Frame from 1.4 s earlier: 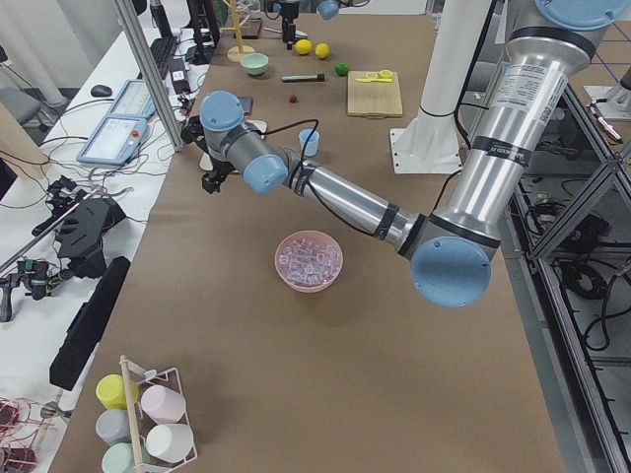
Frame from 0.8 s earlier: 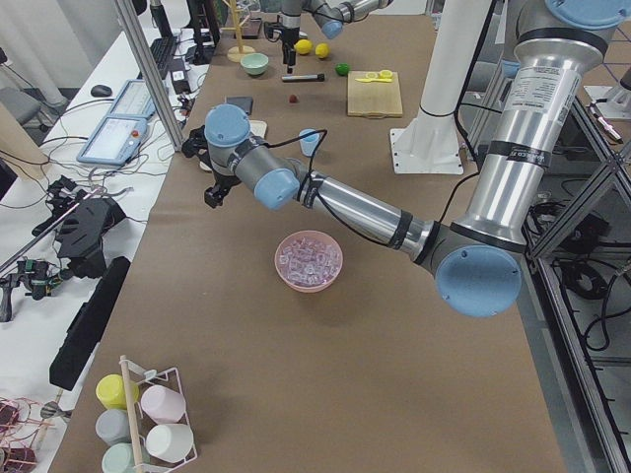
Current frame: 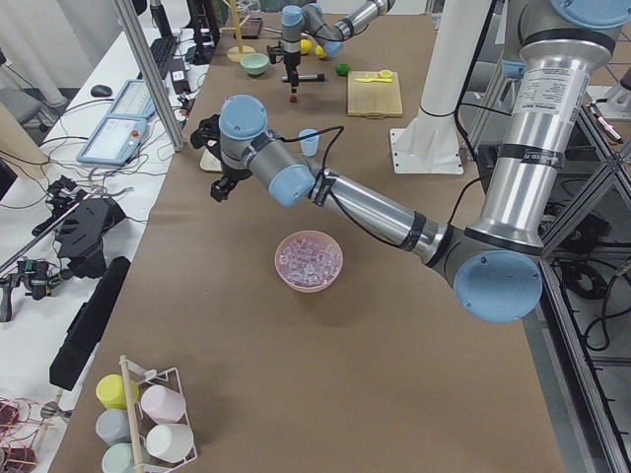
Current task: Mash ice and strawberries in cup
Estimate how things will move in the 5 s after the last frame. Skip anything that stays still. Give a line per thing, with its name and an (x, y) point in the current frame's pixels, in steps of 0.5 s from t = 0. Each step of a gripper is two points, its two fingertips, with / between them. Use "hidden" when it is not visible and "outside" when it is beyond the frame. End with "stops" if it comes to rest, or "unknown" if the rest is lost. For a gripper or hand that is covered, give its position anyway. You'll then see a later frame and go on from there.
small red strawberry: (293, 99) (293, 99) (293, 99) (293, 99) (287, 90) (281, 82) (277, 76) (283, 89) (289, 102) (295, 110) (301, 118)
robot's left gripper: (223, 197)/(247, 174) (232, 200)/(255, 177) (236, 205)/(260, 181) (237, 205)/(260, 182) (236, 206)/(260, 183) (238, 206)/(261, 183) (243, 206)/(266, 183) (243, 208)/(266, 186) (242, 209)/(264, 186) (244, 213)/(266, 190) (248, 221)/(269, 197)
robot's right gripper: (293, 94)/(289, 84) (292, 100)/(287, 90) (293, 105)/(288, 94) (292, 106)/(287, 96) (291, 103)/(290, 99) (280, 86)/(278, 83) (274, 80)/(272, 77) (278, 90)/(276, 87) (287, 107)/(284, 104) (299, 119)/(295, 116) (304, 126)/(300, 123)

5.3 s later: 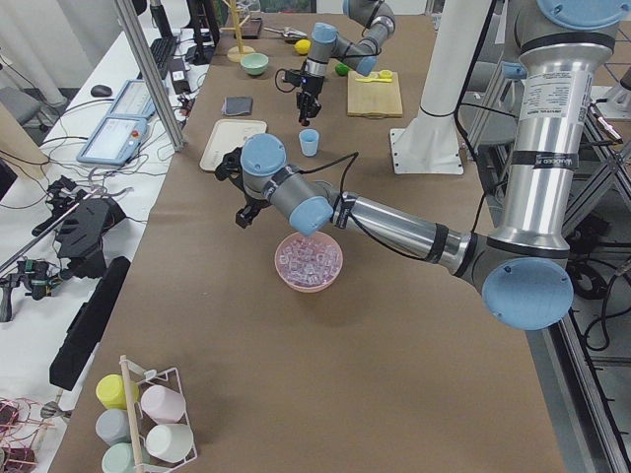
small red strawberry: (305, 122) (307, 132) (309, 139) hidden hidden hidden hidden hidden hidden hidden hidden
robot's left gripper: (248, 222)/(269, 198) (249, 223)/(270, 200) (248, 224)/(270, 201) (247, 223)/(269, 200) (234, 207)/(257, 186) (224, 193)/(249, 173) (219, 187)/(244, 168) (216, 184)/(241, 166) (215, 181)/(241, 163) (212, 178)/(238, 161) (213, 177)/(238, 159)
robot's right gripper: (304, 128)/(300, 125) (304, 129)/(300, 125) (307, 128)/(297, 120) (297, 115)/(287, 106) (282, 90)/(276, 81) (277, 74)/(275, 64) (280, 73)/(279, 62) (284, 76)/(282, 65) (284, 81)/(282, 70) (283, 82)/(283, 71) (284, 84)/(284, 75)

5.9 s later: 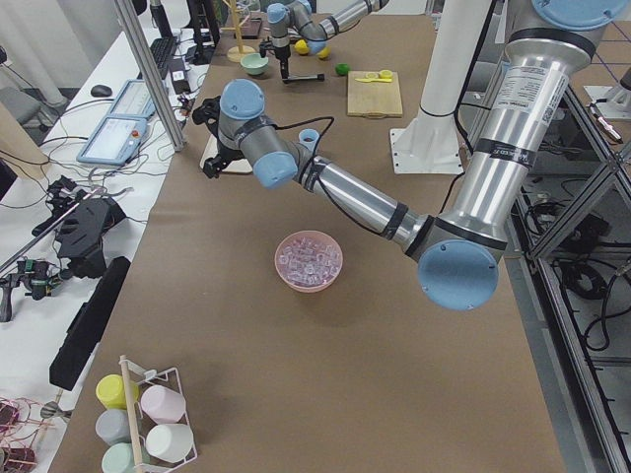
steel muddler with black tip: (304, 78) (300, 75) (294, 68) (280, 54) (272, 49) (272, 60) (271, 70) (276, 80) (283, 88) (291, 97) (296, 97)
robot's left gripper: (215, 176)/(241, 158) (215, 175)/(241, 158) (215, 181)/(240, 163) (221, 205)/(244, 184) (224, 235)/(244, 212) (220, 257)/(237, 230) (223, 263)/(238, 235) (226, 263)/(241, 234) stops
robot's right gripper: (286, 85)/(286, 79) (285, 83)/(285, 80) (274, 70)/(274, 67) (260, 48)/(260, 45) (251, 41)/(250, 39) (251, 52)/(250, 50) (253, 54)/(251, 53) (265, 62)/(264, 61) (276, 72)/(274, 71) (281, 80)/(280, 77) (287, 80)/(286, 77)

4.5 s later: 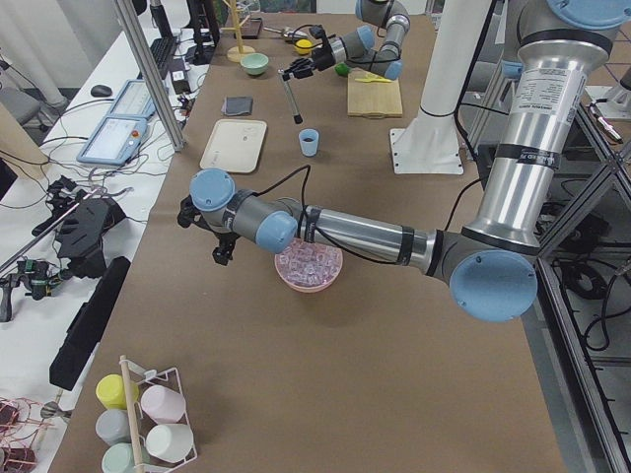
steel muddler with black tip: (291, 97) (295, 97) (303, 104) (304, 107) (303, 110) (301, 112) (301, 116) (301, 113) (301, 110) (301, 112) (301, 117)
robot's right gripper: (281, 80)/(279, 77) (287, 80)/(285, 77) (294, 85)/(293, 82) (296, 91)/(294, 88) (295, 93)/(294, 90) (293, 96)/(291, 92) (293, 100)/(291, 97) (296, 106)/(295, 102) (292, 97)/(290, 93) (292, 92)/(290, 89) (292, 100)/(290, 96)

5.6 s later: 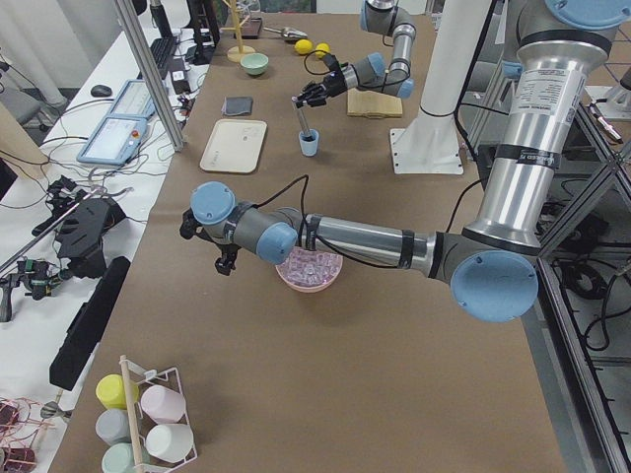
steel muddler with black tip: (302, 123) (294, 108) (285, 93) (278, 79) (273, 68) (267, 57) (282, 60) (298, 65) (302, 68) (304, 71) (305, 74)
robot's left gripper: (231, 268)/(244, 238) (230, 265)/(243, 236) (228, 262)/(243, 233) (224, 254)/(240, 226) (220, 242)/(238, 215) (217, 226)/(237, 201) (216, 219)/(236, 193) (215, 215)/(236, 190) (215, 210)/(237, 186) stops
robot's right gripper: (294, 107)/(292, 103) (293, 94)/(290, 91) (282, 76)/(279, 74) (265, 60)/(263, 59) (250, 51)/(249, 50) (248, 47)/(249, 47) (262, 53)/(263, 53) (281, 60)/(281, 59) (287, 72)/(288, 71) stops

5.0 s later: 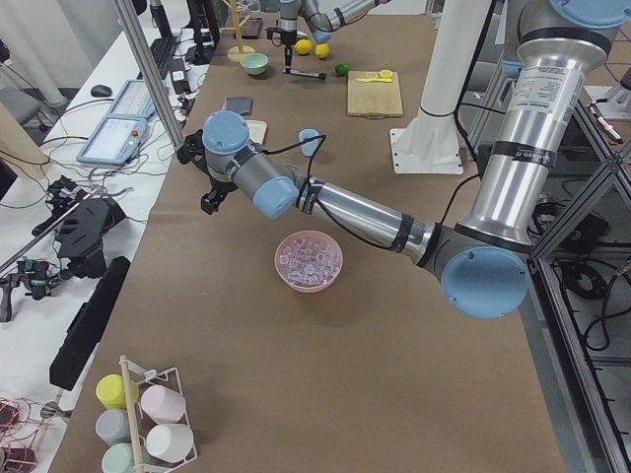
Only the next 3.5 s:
robot's left gripper: (214, 209)/(236, 184) (213, 210)/(235, 186) (214, 216)/(235, 192) (211, 233)/(230, 204) (212, 249)/(228, 217) (207, 261)/(221, 228) (202, 284)/(215, 253) (202, 303)/(214, 272)
robot's right gripper: (287, 76)/(287, 74) (287, 74)/(287, 71) (281, 55)/(282, 52) (274, 31)/(275, 28) (278, 14)/(279, 10) outside outside (299, 3)/outside

